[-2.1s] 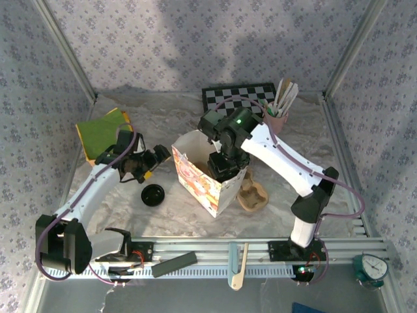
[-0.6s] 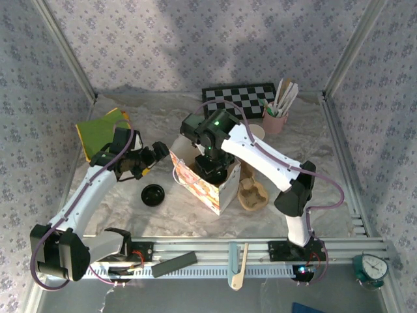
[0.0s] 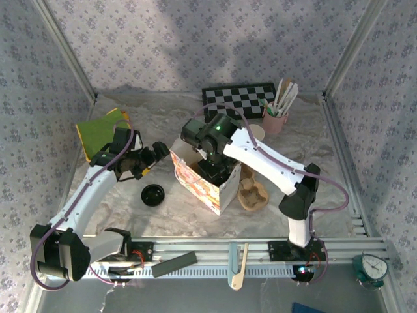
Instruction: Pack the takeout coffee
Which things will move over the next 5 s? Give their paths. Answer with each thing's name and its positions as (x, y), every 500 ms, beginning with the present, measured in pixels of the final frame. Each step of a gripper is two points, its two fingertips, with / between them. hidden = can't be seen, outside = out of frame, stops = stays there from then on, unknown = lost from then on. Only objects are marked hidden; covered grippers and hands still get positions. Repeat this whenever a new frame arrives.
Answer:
robot's right gripper: (212, 178)/(225, 168) (214, 180)/(226, 169) (213, 182)/(225, 171) (213, 185)/(225, 175) (213, 188)/(225, 177) (213, 187)/(225, 178) (212, 187)/(224, 178) (213, 187)/(225, 177) (212, 183)/(224, 173) stops

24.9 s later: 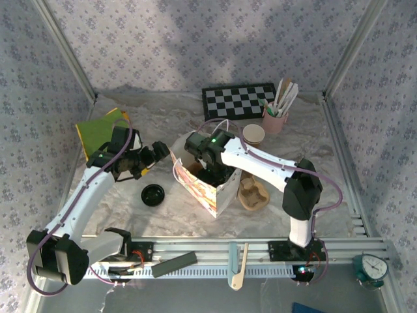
robot's right gripper: (207, 189)/(224, 179) (207, 189)/(224, 179) (207, 189)/(224, 179) (207, 189)/(225, 179) (207, 189)/(225, 179) (207, 189)/(225, 179) (207, 189)/(225, 179) (206, 186)/(224, 175) (207, 185)/(225, 175) (204, 176)/(222, 166) (203, 162)/(222, 153)

